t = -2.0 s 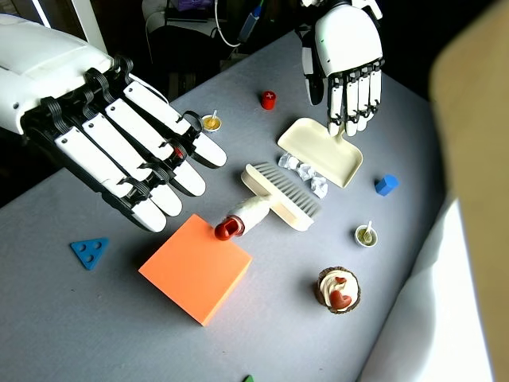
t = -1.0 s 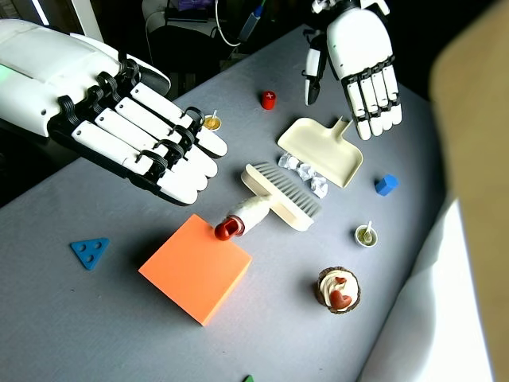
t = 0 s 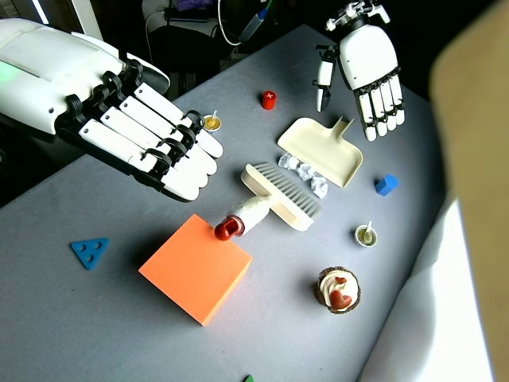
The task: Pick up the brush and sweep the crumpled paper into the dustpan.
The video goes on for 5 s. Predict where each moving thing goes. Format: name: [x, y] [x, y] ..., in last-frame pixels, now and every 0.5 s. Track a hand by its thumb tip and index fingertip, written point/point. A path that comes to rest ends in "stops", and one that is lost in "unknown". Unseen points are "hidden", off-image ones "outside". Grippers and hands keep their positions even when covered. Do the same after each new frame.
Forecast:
cream dustpan: [321, 151] [321, 151] [321, 151] [321, 151] [321, 151] [321, 150] [320, 149] [320, 148] [314, 151] [326, 153] [335, 157]
left robot hand: [165, 88]/[219, 152] [165, 86]/[220, 150] [165, 83]/[220, 146] [165, 83]/[220, 147] [165, 83]/[220, 147] [165, 82]/[220, 147] [165, 82]/[220, 147] [165, 82]/[219, 146] [170, 90]/[227, 140] [175, 133]/[243, 133] [183, 163]/[270, 134]
right robot hand: [321, 109]/[371, 138] [324, 112]/[369, 139] [321, 115]/[359, 141] [323, 118]/[360, 142] [325, 124]/[359, 147] [328, 124]/[356, 145] [332, 125]/[354, 142] [334, 125]/[352, 140] [332, 129]/[350, 146] [347, 128]/[366, 144] [355, 133]/[374, 149]

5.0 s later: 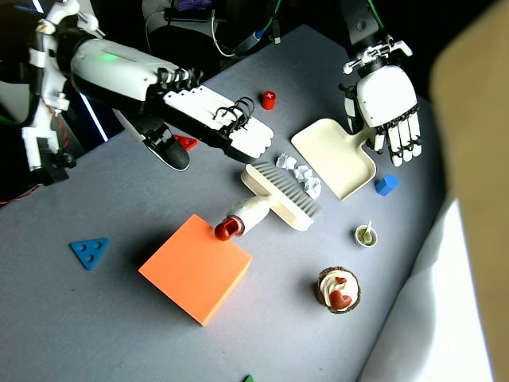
cream brush with red-tipped handle: [272, 200] [272, 200] [272, 200] [272, 200] [272, 200] [272, 200] [272, 202] [276, 190] [283, 158] [282, 151] [283, 158]
cream dustpan: [335, 157] [336, 158] [338, 160] [332, 163] [327, 164] [327, 163] [331, 163] stops
left robot hand: [183, 163]/[270, 134] [192, 174]/[272, 162] [221, 188]/[297, 183] [235, 204]/[312, 210] [247, 217]/[321, 230] [251, 229]/[308, 232] [250, 241]/[288, 224] [259, 230]/[300, 206] [277, 195]/[314, 167] [269, 188]/[311, 164] [264, 194]/[307, 174]
right robot hand: [355, 133]/[374, 149] [355, 134]/[375, 150] [358, 134]/[379, 149] [351, 137]/[372, 153] stops

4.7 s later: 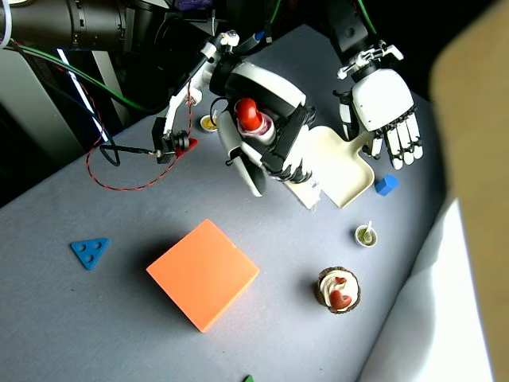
cream brush with red-tipped handle: [280, 155] [284, 160] [289, 164] [298, 160] [304, 158] [307, 157] [309, 156] [288, 158] [266, 161] [249, 164] [252, 172]
crumpled paper ball: [313, 187] hidden hidden hidden hidden hidden hidden hidden hidden [328, 171] [328, 172]
left robot hand: [259, 193]/[305, 172] [267, 194]/[308, 176] [274, 196]/[311, 179] [287, 191]/[321, 173] [293, 191]/[328, 171] [298, 192]/[333, 170] [303, 192]/[340, 169] [276, 197]/[318, 171] [248, 202]/[297, 173] [226, 208]/[281, 177] [223, 217]/[286, 187]

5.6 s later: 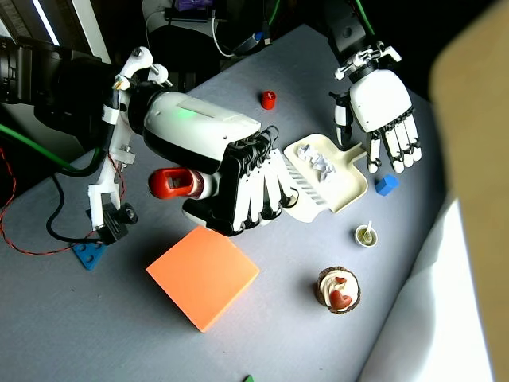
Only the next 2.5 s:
cream brush with red-tipped handle: [256, 182] [251, 188] [245, 194] [243, 199] [242, 205] [241, 210]
left robot hand: [220, 228]/[291, 199] [228, 213]/[297, 197] [236, 197]/[303, 194] [225, 182]/[283, 181] [202, 167]/[246, 160] [179, 151]/[209, 139]
right robot hand: [343, 143]/[372, 169] [348, 142]/[378, 167] [353, 141]/[383, 165] [357, 138]/[388, 162] [360, 134]/[392, 160] [363, 131]/[396, 157]

